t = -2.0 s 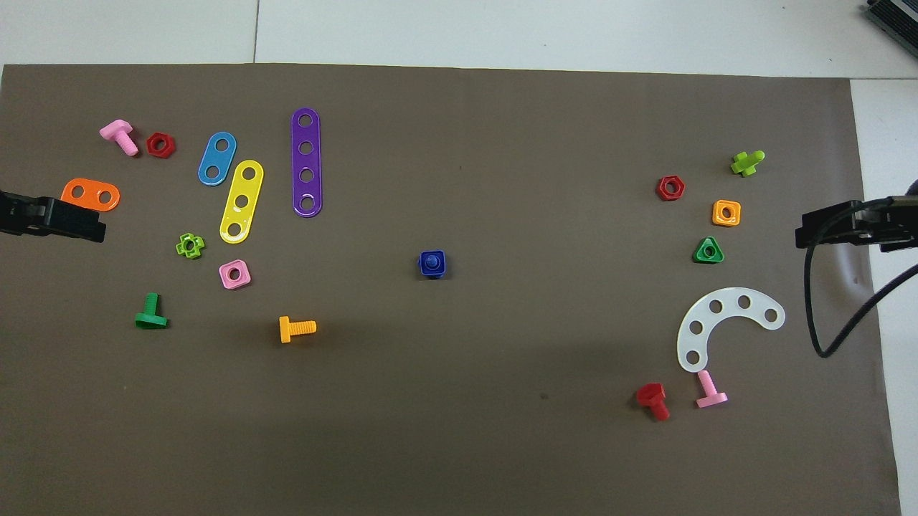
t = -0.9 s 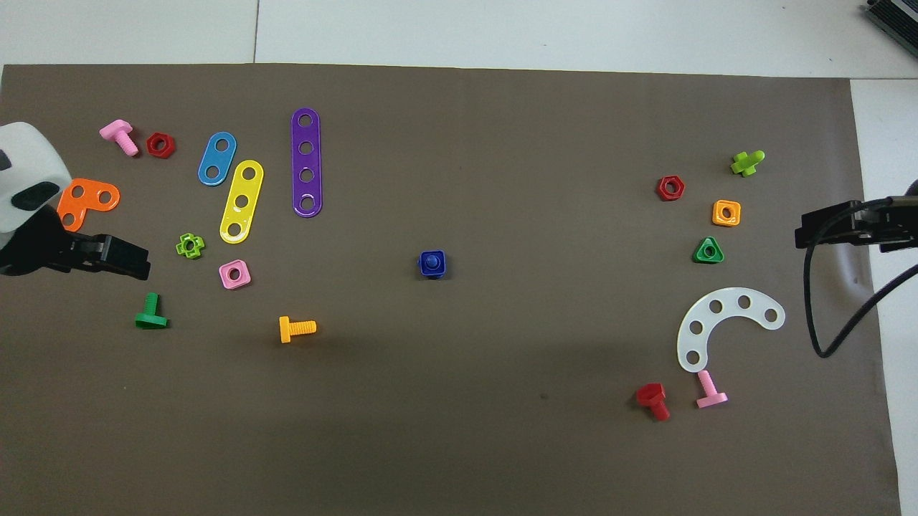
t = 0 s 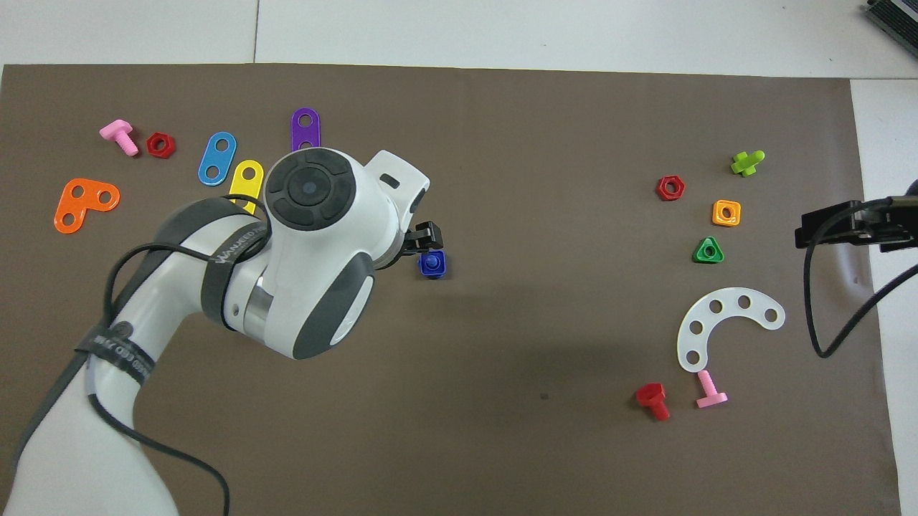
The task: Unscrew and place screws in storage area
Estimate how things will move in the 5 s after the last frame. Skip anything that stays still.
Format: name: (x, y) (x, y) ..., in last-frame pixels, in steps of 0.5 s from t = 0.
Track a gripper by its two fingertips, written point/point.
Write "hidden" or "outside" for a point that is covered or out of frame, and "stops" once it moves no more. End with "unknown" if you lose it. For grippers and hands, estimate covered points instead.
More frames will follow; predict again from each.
blue square nut: (432, 264) (432, 264) hidden hidden hidden hidden hidden hidden hidden hidden (349, 218)
robot's left gripper: (424, 246)/(368, 257) (451, 257)/(402, 265) (453, 257)/(407, 263) (449, 257)/(407, 263) (447, 258)/(408, 262) (445, 258)/(412, 262) (442, 259)/(416, 262) (443, 254)/(418, 257) (442, 249)/(416, 252) (406, 219)/(380, 223) (337, 221)/(311, 220)

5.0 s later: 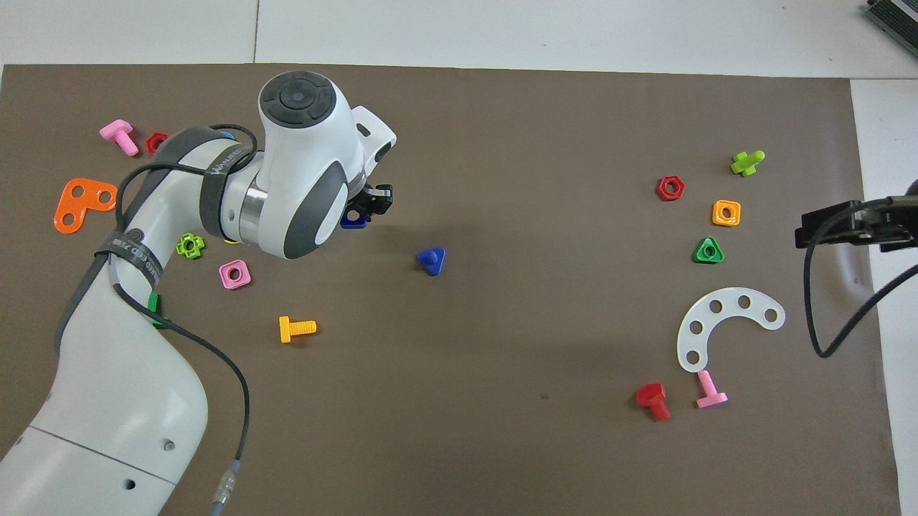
blue square nut: (354, 216) (303, 241) (298, 264) stops
blue triangular-head screw: (432, 261) (432, 261) (432, 261) (432, 261) hidden hidden hidden hidden hidden hidden (584, 202)
robot's left gripper: (342, 219)/(316, 219) (309, 253)/(285, 249) (294, 249)/(243, 240) (209, 222)/(147, 216) (122, 249)/(51, 243) (109, 270)/(34, 266) (107, 272)/(32, 269) (82, 260)/(3, 260) (68, 233)/outside (78, 233)/outside (90, 241)/(13, 241)
robot's right gripper: (884, 241)/(803, 238) (864, 239)/(784, 236) (638, 229)/(571, 222) (501, 237)/(444, 231) (450, 245)/(401, 244) (450, 254)/(417, 254) (449, 259)/(424, 259) (447, 256)/(422, 257) (441, 259)/(431, 259) (464, 232)/(453, 231) (632, 201)/(620, 199)

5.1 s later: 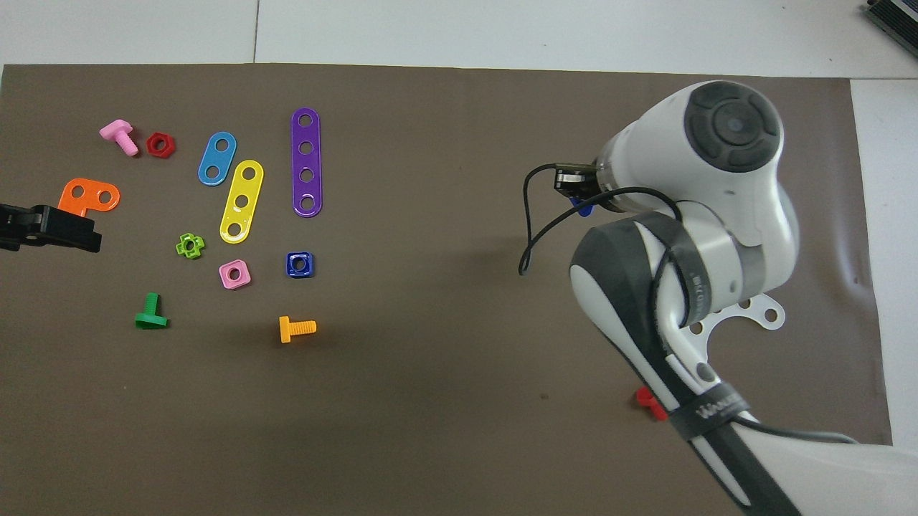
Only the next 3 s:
blue triangular-head screw: (584, 202) (663, 247) (668, 254) stops
robot's right gripper: (659, 206)/(647, 204) (685, 248)/(675, 246) (686, 251)/(666, 248) (749, 217)/(694, 207) (846, 236)/(773, 227) (878, 241)/(798, 234) (887, 246)/(806, 244)

